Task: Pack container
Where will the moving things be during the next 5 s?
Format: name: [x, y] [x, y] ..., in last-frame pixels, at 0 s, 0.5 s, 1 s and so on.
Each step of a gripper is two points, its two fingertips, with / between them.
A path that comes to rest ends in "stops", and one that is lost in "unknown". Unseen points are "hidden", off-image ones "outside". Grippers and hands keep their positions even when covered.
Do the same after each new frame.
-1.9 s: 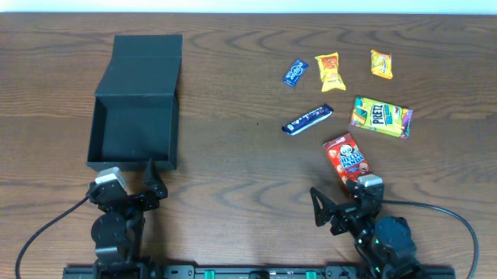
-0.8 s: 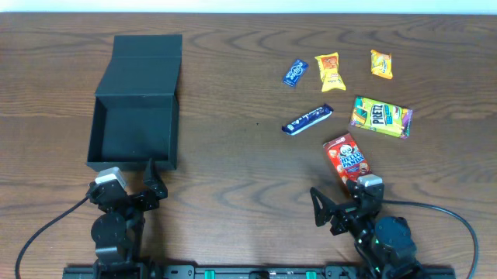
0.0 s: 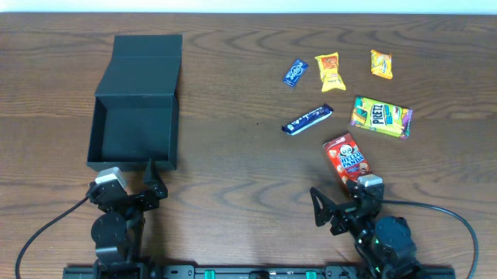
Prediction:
dark box with open lid: [137, 104] [137, 104] [137, 104] [137, 104] [137, 104] [136, 104] [148, 102] [200, 98] [217, 101] [231, 104] [231, 104]
left gripper: [151, 159]/[117, 170] [162, 156]/[129, 164] [157, 135]/[123, 140] [176, 129]/[143, 129] [184, 138]/[157, 137] [176, 139]/[168, 139] [190, 137]/[182, 137] [238, 140]/[228, 138] [260, 142]/[240, 140] [274, 139]/[242, 136] [221, 138]/[165, 131]

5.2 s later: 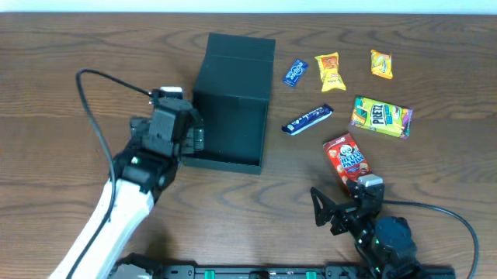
left gripper: [200, 137]/[134, 129] [203, 142]/[178, 139] [197, 140]/[186, 139] [198, 143]/[183, 143] [193, 154]/[169, 155] [188, 165]/[155, 167] [186, 173]/[147, 176] stops
right gripper: [312, 188]/[349, 181] [312, 188]/[349, 181] [312, 188]/[349, 181] [312, 188]/[349, 180] [313, 187]/[349, 180] [313, 186]/[349, 179] [311, 184]/[341, 183] [314, 172]/[342, 170] [329, 143]/[357, 133] [350, 127]/[366, 102] [372, 126]/[372, 82]

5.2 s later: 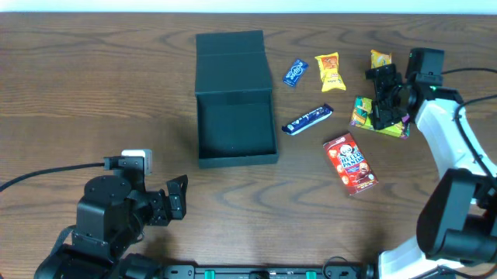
green Pretz pack: [381, 117] [381, 117] [381, 117] [381, 115] [380, 113] [380, 113] [380, 112] [380, 111] [380, 110] [370, 91] [314, 91]
right gripper: [381, 126]/[374, 74] [388, 132]/[384, 84] [396, 137]/[395, 90] [393, 133]/[392, 88] [392, 129]/[389, 86] [392, 126]/[389, 82] [393, 125]/[389, 81] [390, 124]/[388, 89] [390, 121]/[388, 92] [384, 100]/[376, 73] [331, 91]/[314, 73]

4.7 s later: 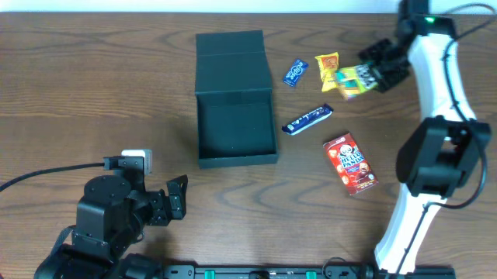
green Pretz pack: [363, 79] [281, 99] [261, 114] [257, 128] stops
right gripper: [379, 87]/[368, 60] [299, 95]/[278, 82] [279, 101]/[253, 96] [275, 107]/[245, 108] [312, 100]/[273, 100] [349, 92]/[302, 92] [386, 85]/[330, 84] [386, 129]/[334, 131] [375, 143]/[326, 151] [366, 146]/[325, 155] [357, 150]/[330, 157]

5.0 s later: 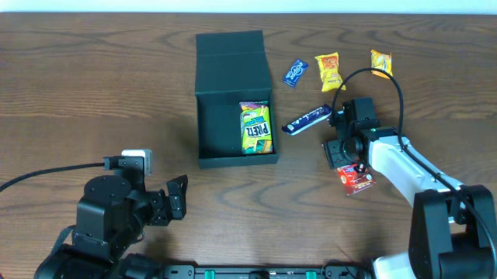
red Hello Panda pack: [349, 164] [335, 154] [275, 106] [236, 107] [230, 121] [226, 125] [223, 128] [225, 129] stops
right gripper: [357, 150]/[330, 157] [348, 142]/[322, 145] [290, 96]/[263, 98] [250, 94]/[224, 95] [245, 105]/[219, 107] [244, 104]/[213, 106] [241, 107]/[208, 110] [227, 120]/[209, 123] [222, 125]/[212, 127] [224, 109]/[214, 111] [258, 78]/[246, 76]

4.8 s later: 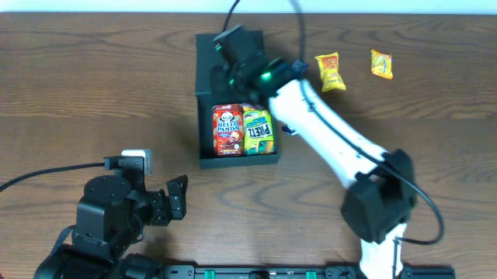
long dark blue snack bar: [308, 119] [308, 119] [308, 119] [308, 119] [306, 118] [288, 97] [253, 77] [219, 111] [209, 128] [207, 133] [207, 133]
right gripper: [226, 84]/[215, 84] [305, 71]/[293, 64] [320, 108]/[295, 91] [321, 127]/[294, 106] [313, 126]/[296, 112] [293, 100]/[282, 93] [259, 77]/[248, 75] [225, 108]/[213, 109] [226, 117]/[203, 121] [247, 96]/[217, 96] [298, 69]/[262, 60]

